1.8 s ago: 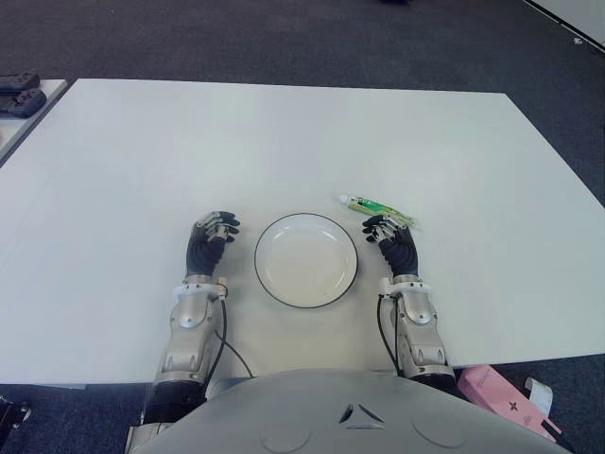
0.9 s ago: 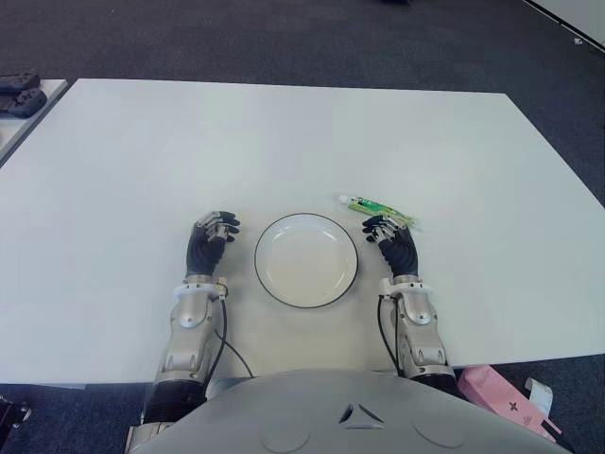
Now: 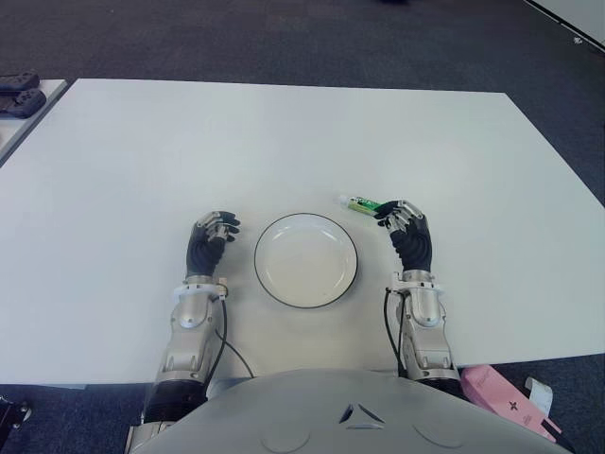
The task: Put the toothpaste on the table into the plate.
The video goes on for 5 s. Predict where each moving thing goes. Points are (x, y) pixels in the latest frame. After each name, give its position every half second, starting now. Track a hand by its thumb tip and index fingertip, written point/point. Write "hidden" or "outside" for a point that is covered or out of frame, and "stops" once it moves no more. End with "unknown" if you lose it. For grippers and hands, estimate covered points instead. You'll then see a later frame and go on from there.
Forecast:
green toothpaste tube: (379, 210) (379, 210) (379, 210) (379, 210) (379, 210) (379, 210) (379, 210) (379, 210) (380, 213) (382, 218) (384, 222)
right robot hand: (390, 218)/(374, 210) (400, 206)/(383, 197) (413, 196)/(397, 184) (397, 191)/(392, 170) (382, 188)/(386, 159) (370, 188)/(370, 165) (355, 198)/(359, 171) (357, 206)/(353, 183) (359, 214)/(352, 191) (362, 222)/(354, 198) (365, 229)/(356, 204)

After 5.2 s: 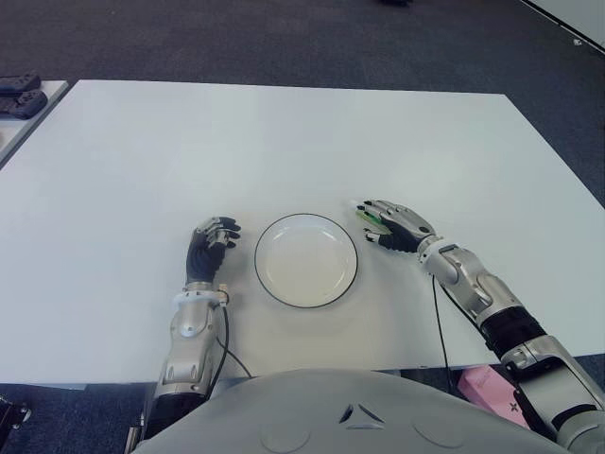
green toothpaste tube: (385, 224) (387, 218) (389, 214) (392, 212) (394, 213) (398, 213) (404, 214) (411, 216) (419, 218) (429, 221) (435, 224)
left robot hand: (224, 234)/(235, 221) (221, 237)/(233, 225) (218, 240)/(231, 227) (217, 242)/(230, 228) stops
right robot hand: (366, 232)/(357, 207) (366, 224)/(363, 198) (369, 214)/(369, 189) (372, 207)/(374, 184) (374, 208)/(375, 184) (378, 209)/(376, 186) (384, 209)/(374, 194) (391, 212)/(381, 199) (399, 214)/(387, 205) (405, 217)/(396, 212) (411, 213)/(401, 213)

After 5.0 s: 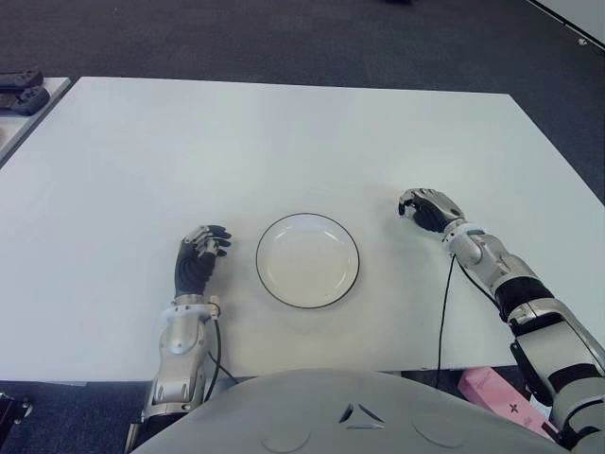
green toothpaste tube: (435, 224) (438, 228) (437, 235) stops
right robot hand: (411, 213)/(401, 213) (410, 213)/(404, 216) (411, 207)/(398, 208) (410, 201)/(397, 201) (418, 201)/(406, 192) (423, 203)/(420, 181) (430, 217)/(437, 193) (434, 240)/(447, 216) (429, 255)/(445, 231) (428, 253)/(445, 231) (425, 242)/(441, 223)

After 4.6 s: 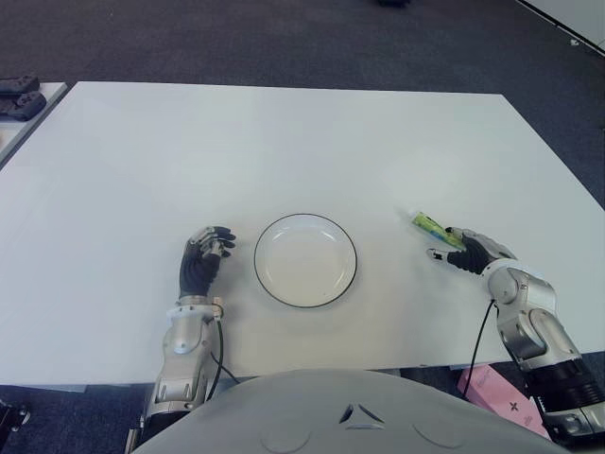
green toothpaste tube: (441, 235) (441, 233) (441, 232) (441, 231) (449, 232) (463, 230) (478, 228) (477, 229) (475, 231) (463, 231) (438, 205)
right robot hand: (428, 252)/(445, 230) (424, 240)/(440, 221) (421, 228)/(434, 212) (417, 217)/(428, 202) (433, 217)/(438, 205) (441, 216)/(441, 204) (446, 216)/(441, 202) (446, 215)/(440, 203) (445, 217)/(439, 203) (436, 215)/(423, 201) (413, 192)/(398, 175)

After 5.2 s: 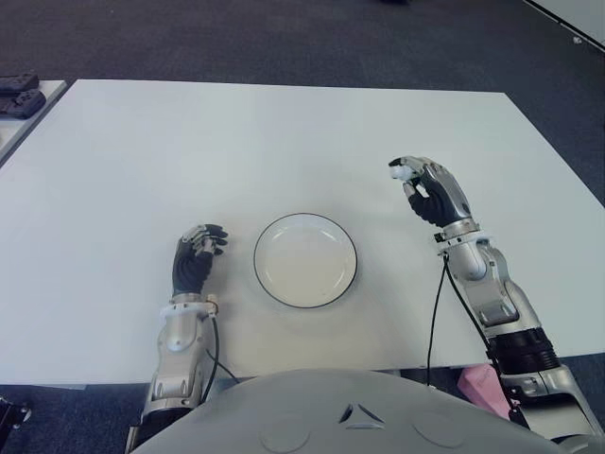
green toothpaste tube: (430, 195) (389, 195) (346, 206) (325, 226) (314, 242) (318, 252) (316, 259) (311, 262) stops
right robot hand: (406, 184)/(389, 165) (363, 187)/(341, 168) (322, 201)/(294, 184) (299, 225)/(272, 215) (289, 248)/(263, 240) (294, 262)/(270, 255) (296, 272)/(274, 254) (295, 264)/(280, 229) (297, 257)/(281, 218) (311, 233)/(300, 180) (363, 192)/(346, 173)

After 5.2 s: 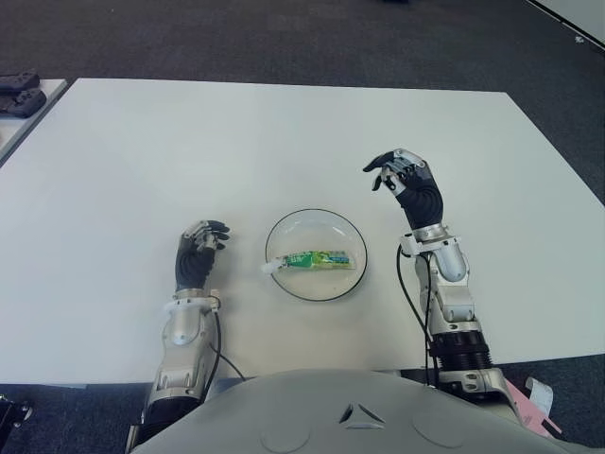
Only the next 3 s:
right robot hand: (384, 176)/(364, 170) (392, 180)/(383, 170) (402, 191)/(393, 184) (400, 203)/(391, 195) (397, 212)/(388, 205) (397, 217)/(388, 209) (398, 218)/(388, 210)

